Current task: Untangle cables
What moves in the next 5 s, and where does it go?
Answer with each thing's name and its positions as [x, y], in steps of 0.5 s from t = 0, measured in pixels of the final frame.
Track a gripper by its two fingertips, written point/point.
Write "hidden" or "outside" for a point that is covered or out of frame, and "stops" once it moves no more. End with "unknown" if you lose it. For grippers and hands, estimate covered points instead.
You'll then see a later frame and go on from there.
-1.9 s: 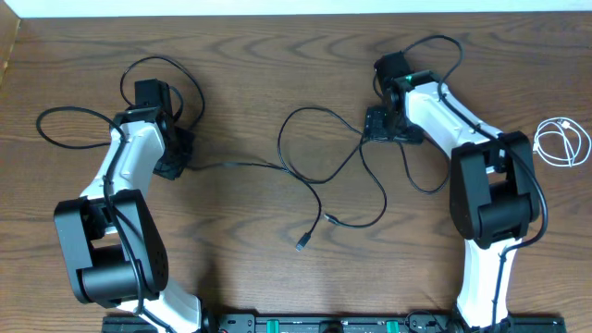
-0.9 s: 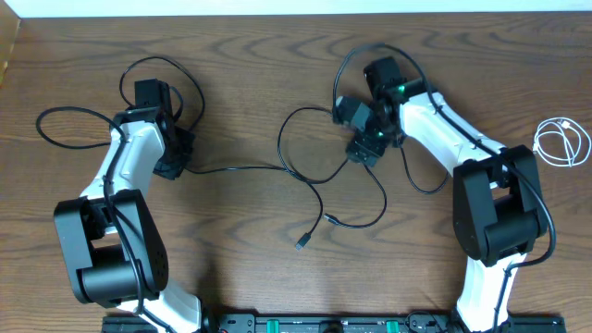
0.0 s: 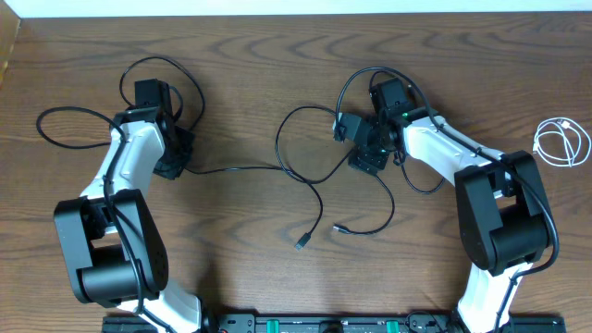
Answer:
long black cable: [361, 156] [361, 155] [361, 155] [364, 160] [366, 169] [364, 175] [359, 169] [357, 173] [353, 181] [346, 194] [356, 129]
robot's right gripper: [351, 165]/[362, 138] [352, 152]/[366, 115] [358, 156]/[373, 122] [360, 159]/[371, 138] [372, 158]/[375, 155] [367, 165]/[367, 165] [356, 158]/[389, 136] [355, 158]/[371, 148] [353, 164]/[353, 164] [343, 178]/[343, 178] [363, 93]/[363, 93]

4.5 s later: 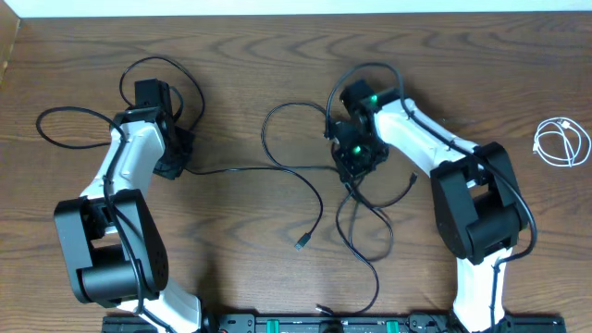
long black cable: [346, 194] [356, 129] [488, 81] [520, 135] [538, 145] [537, 156] [524, 164] [515, 170] stops
coiled white cable: [561, 142] [561, 142] hidden [566, 152] [566, 153] [568, 159] stops
robot's left gripper: [177, 156]/[179, 152] [177, 156]/[179, 152] [177, 156]/[179, 152] [177, 156]/[179, 152] [177, 156]/[179, 152] [178, 156]/[180, 152] [179, 156]/[181, 152] [179, 156]/[181, 152] [180, 153]/[181, 152] [213, 143]/[219, 136] [198, 150]/[218, 127]
robot's right gripper: [343, 178]/[343, 178] [363, 93]/[363, 93] [557, 31]/[557, 31] [573, 81]/[573, 81] outside outside [560, 144]/[560, 144] [535, 133]/[567, 164] [504, 134]/[538, 166] [437, 126]/[476, 145] [376, 121]/[416, 128]

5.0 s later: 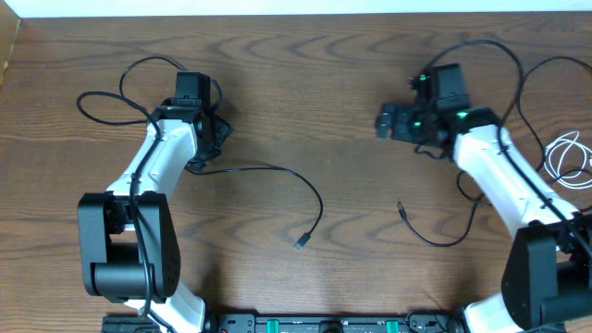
short black cable: [216, 138] [216, 138] [216, 138] [214, 138] [217, 140] [228, 149] [242, 154] [253, 157] [255, 158] stops
robot's left gripper: [198, 150]/[218, 127] [186, 141]/[211, 124] [183, 96]/[207, 89] [172, 109]/[194, 101] [183, 116]/[202, 110] [206, 128]/[224, 122] [225, 129]/[240, 122] [237, 133]/[251, 124] [238, 134]/[251, 126] [242, 135]/[249, 130] [244, 134]/[247, 133]
robot's right gripper: [376, 121]/[416, 128] [327, 125]/[369, 121] [309, 144]/[347, 138] [309, 143]/[347, 138] [309, 143]/[347, 138] [304, 147]/[339, 143] [267, 150]/[296, 150] [256, 170]/[289, 179] [266, 162]/[293, 172] [261, 151]/[286, 159] [241, 141]/[272, 144]

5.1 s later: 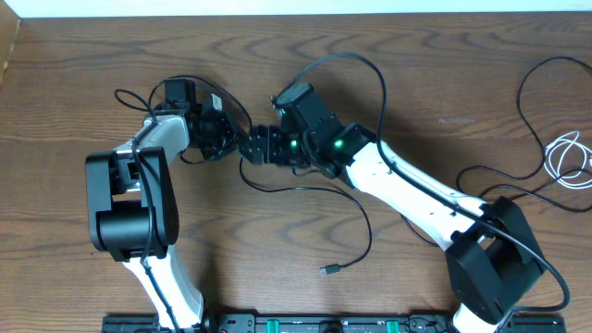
short black cable: [259, 157] [259, 157] [259, 157] [261, 149] [263, 141] [265, 134] [267, 129] [270, 133] [277, 140] [286, 145] [295, 150]
robot's left gripper: [245, 134]/[246, 133] [245, 134]/[246, 134] [245, 134]/[246, 134] [245, 134]/[246, 133] [245, 134]/[246, 134] [245, 134]/[246, 133] [245, 134]/[246, 134] [246, 134]/[247, 134] [251, 136]/[252, 135] [261, 139]/[262, 139] [281, 151]/[282, 150]
robot's right gripper: [242, 150]/[271, 154] [257, 183]/[283, 191] [258, 183]/[289, 195] [272, 176]/[297, 187] [269, 149]/[294, 155] [275, 127]/[302, 131] [280, 122]/[308, 126] [287, 137]/[317, 143] [288, 150]/[316, 158] [292, 140]/[313, 146] [286, 132]/[319, 138]

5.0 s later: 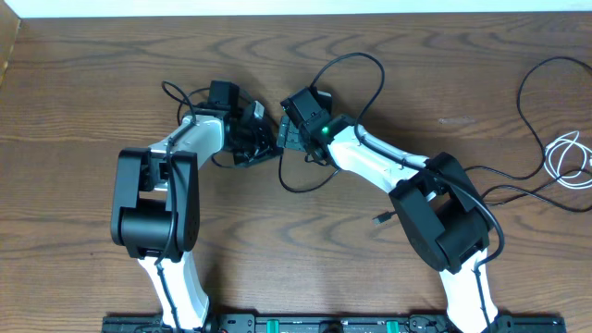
robot's left gripper: [281, 151]/[282, 150] [283, 160]/[284, 159] [281, 161]/[282, 161] [267, 159]/[271, 158] [263, 158]/[273, 153] [260, 155]/[276, 147] [261, 153]/[265, 151] stops
robot's right gripper: [286, 132]/[319, 138] [289, 133]/[316, 130] [280, 132]/[301, 126] [286, 131]/[294, 128] [287, 137]/[298, 134] [277, 126]/[320, 113] [303, 144]/[347, 150] [302, 155]/[346, 164] [308, 160]/[336, 169] [315, 155]/[323, 157] [314, 155]/[338, 166]

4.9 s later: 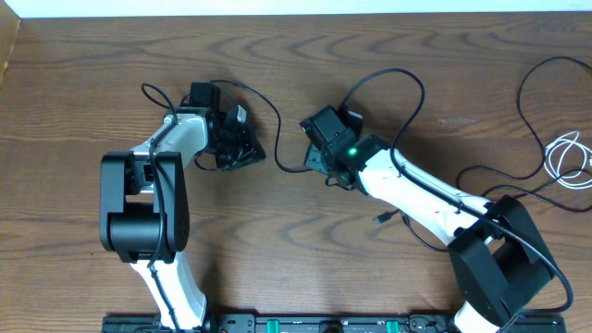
short black cable: [296, 140] [296, 141] [297, 142] [297, 142] [294, 146] [295, 141] [329, 107] [420, 99] [392, 99] [364, 95] [354, 98]
robot's right gripper: [313, 153]/[335, 162] [303, 155]/[324, 166] [295, 157]/[317, 168] [290, 156]/[304, 163] [299, 163]/[299, 163] [291, 154]/[291, 154] [326, 71]/[326, 71] [414, 53]/[414, 53] [401, 70]/[401, 70] [362, 106]/[362, 106] [377, 118]/[377, 118]

